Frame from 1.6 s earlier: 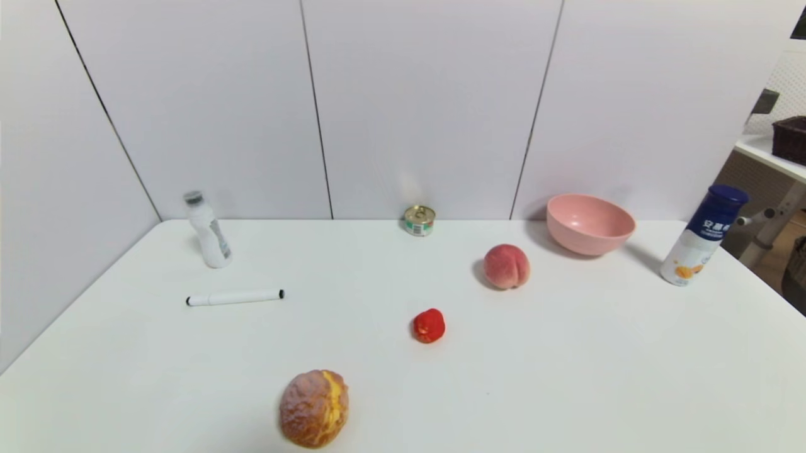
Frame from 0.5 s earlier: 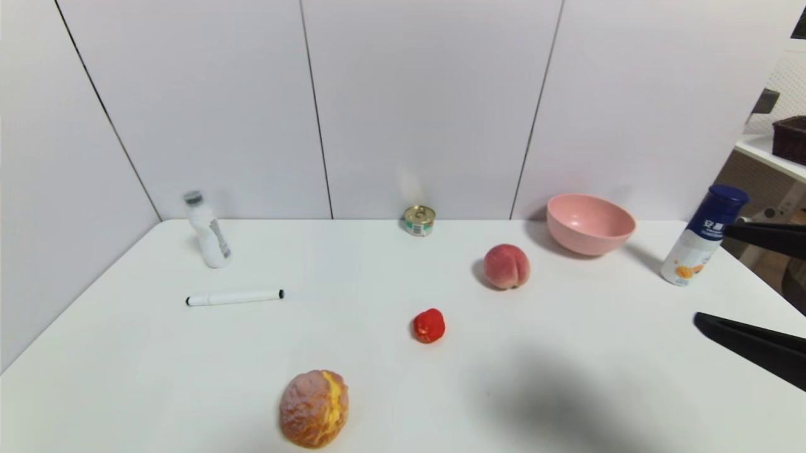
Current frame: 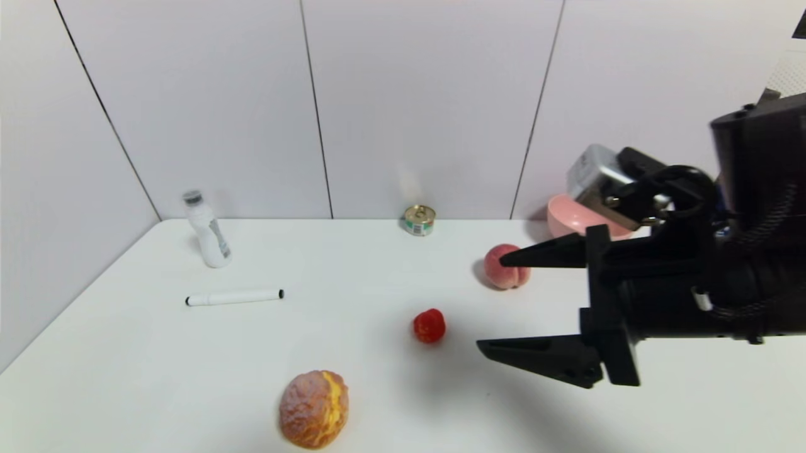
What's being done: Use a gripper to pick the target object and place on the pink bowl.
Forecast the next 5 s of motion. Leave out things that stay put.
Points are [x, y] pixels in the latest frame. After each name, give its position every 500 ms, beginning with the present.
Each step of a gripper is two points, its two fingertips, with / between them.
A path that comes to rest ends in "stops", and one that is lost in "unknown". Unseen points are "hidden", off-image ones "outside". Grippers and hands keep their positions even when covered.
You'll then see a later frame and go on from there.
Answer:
robot's right gripper: [476, 348]/[499, 267] [385, 400]/[412, 321] [315, 410]/[348, 334] [313, 434]/[343, 352] [305, 413]/[337, 332] [300, 433]/[333, 343] outside/[320, 364] outside/[313, 374] [290, 452]/[320, 368] [303, 433]/[325, 372] [313, 420]/[326, 383]

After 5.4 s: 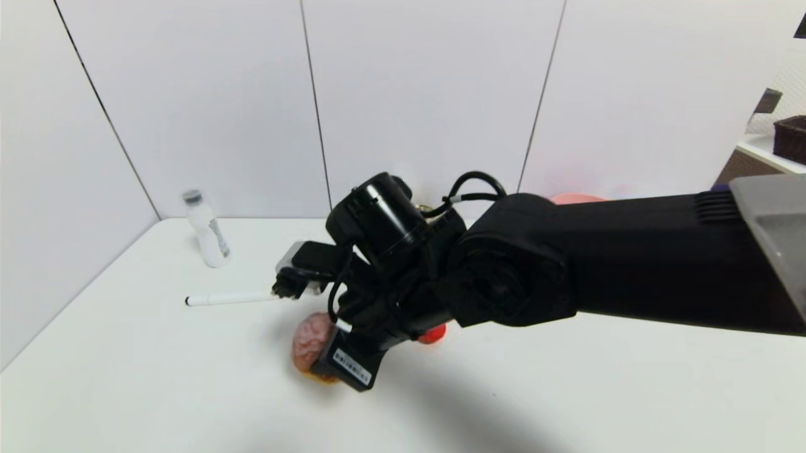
brown cream puff bun: [322, 349] [396, 234] [496, 181] [563, 171] [588, 182] [583, 189] [581, 195] [582, 219] [590, 223] stops
robot's right gripper: [315, 367]/[330, 333] [379, 245]/[396, 226] [488, 183]/[505, 171] [556, 175]/[575, 166] [577, 188]/[596, 181] [573, 193]/[592, 185] [565, 198]/[595, 184] [562, 198]/[598, 181] [565, 161]/[607, 143] [638, 149]/[696, 141] [779, 293]/outside

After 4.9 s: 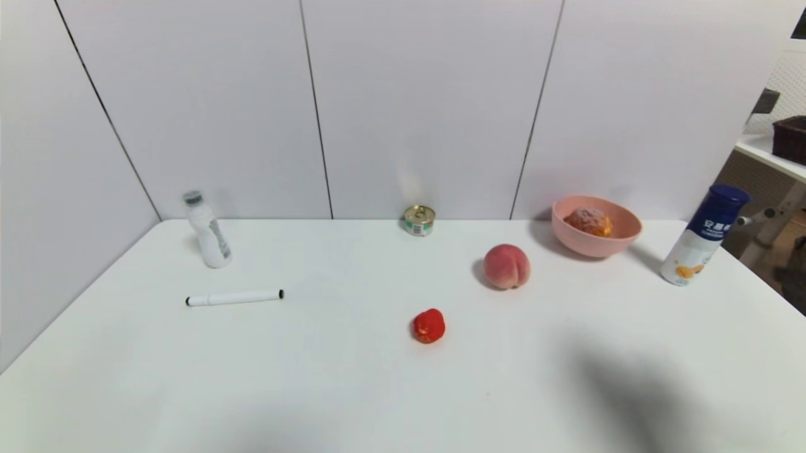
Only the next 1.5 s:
robot's right gripper: [763, 269]/outside [799, 440]/outside outside outside

